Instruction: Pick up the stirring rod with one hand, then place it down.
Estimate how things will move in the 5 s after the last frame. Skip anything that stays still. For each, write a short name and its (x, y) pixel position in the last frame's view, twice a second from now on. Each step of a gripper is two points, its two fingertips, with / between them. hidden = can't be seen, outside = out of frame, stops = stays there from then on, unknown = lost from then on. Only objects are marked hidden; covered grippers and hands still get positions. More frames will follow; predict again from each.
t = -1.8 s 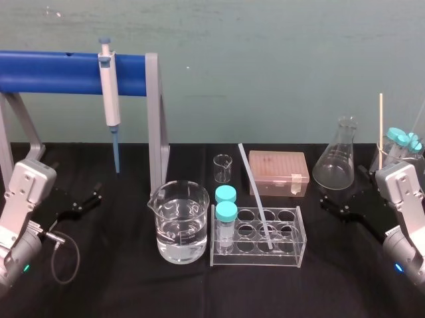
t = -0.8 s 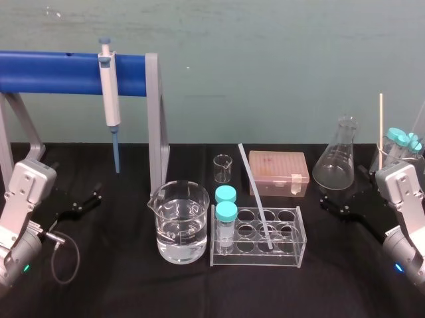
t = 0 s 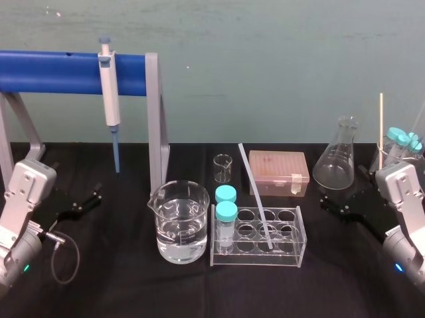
white translucent stirring rod: (256, 196) (256, 196) (256, 196) (256, 196) (256, 196) (256, 196) (257, 196) (258, 191) (261, 177) (278, 145) (302, 108)
robot's right gripper: (320, 188)/(356, 169) (296, 164)/(330, 152) (241, 161)/(270, 146) (227, 169)/(258, 154) (226, 172)/(256, 158) (229, 169)/(252, 159) (238, 166)/(246, 162) (242, 165)/(245, 164) (246, 147)/(249, 146) (266, 118)/(269, 116) (300, 69)/(304, 67)

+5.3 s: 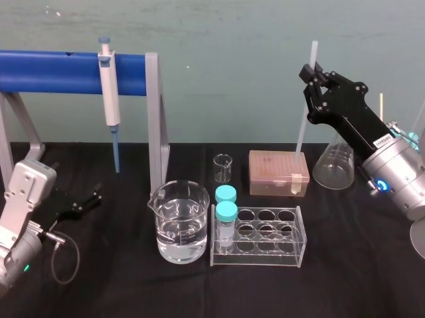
white translucent stirring rod: (307, 102) (299, 110) (291, 115) (292, 116) (293, 118) (291, 121) (285, 130) (278, 146) (271, 162) (267, 176) (268, 184)
robot's right gripper: (302, 68)/(305, 66) (291, 80)/(295, 79) (284, 82)/(288, 80) (287, 83)/(290, 82) (287, 85)/(290, 83) (285, 88)/(288, 87) (276, 99)/(279, 97) (265, 123)/(268, 121) (260, 138)/(262, 136) (257, 147)/(259, 145) (260, 154)/(263, 153)

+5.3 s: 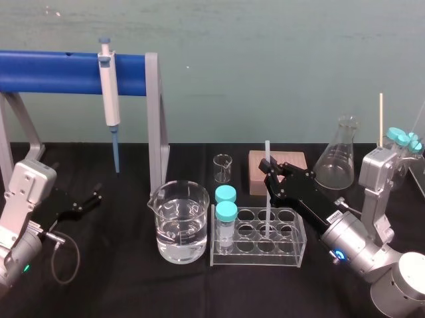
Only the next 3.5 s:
white translucent stirring rod: (268, 189) (265, 191) (260, 195) stops
robot's right gripper: (260, 161)/(263, 160) (260, 163)/(263, 161) (252, 164)/(266, 156) (245, 168)/(273, 153) (286, 140)/(322, 129) (303, 162)/(340, 153) stops

